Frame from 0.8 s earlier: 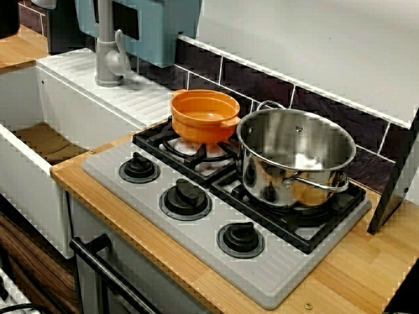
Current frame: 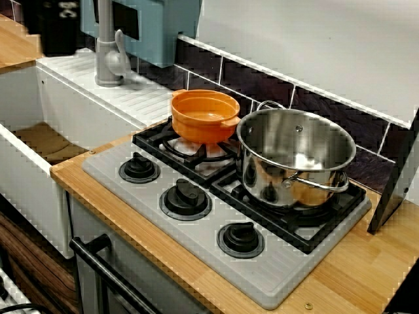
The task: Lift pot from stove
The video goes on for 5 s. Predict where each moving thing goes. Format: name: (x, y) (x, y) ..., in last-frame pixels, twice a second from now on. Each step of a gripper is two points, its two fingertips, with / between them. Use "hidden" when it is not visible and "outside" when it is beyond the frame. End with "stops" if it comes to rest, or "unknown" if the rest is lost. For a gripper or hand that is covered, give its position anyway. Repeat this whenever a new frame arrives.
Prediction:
orange pot: (206, 116) (206, 116) (206, 116) (206, 116) (206, 116) (206, 116) (206, 116) (210, 113) (206, 110) (192, 105) (184, 51)
black robot gripper: (60, 54)/(36, 33) (101, 56)/(91, 36) (143, 58)/(146, 40) (177, 62)/(190, 45) (176, 76)/(191, 57) (175, 89)/(191, 70) (176, 107)/(193, 89) (180, 126)/(195, 108) (182, 128)/(194, 114) (179, 121)/(187, 112) (173, 65)/(180, 59)

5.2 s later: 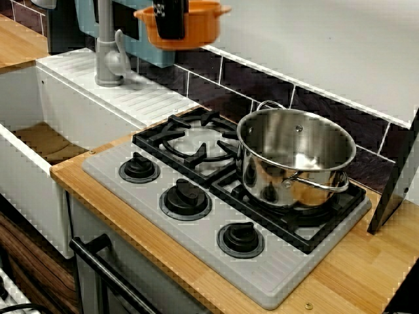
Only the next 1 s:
orange pot: (182, 25) (183, 4) (181, 0)
black robot gripper: (170, 39)/(178, 33) (170, 12)/(178, 8) (169, 1)/(177, 0)

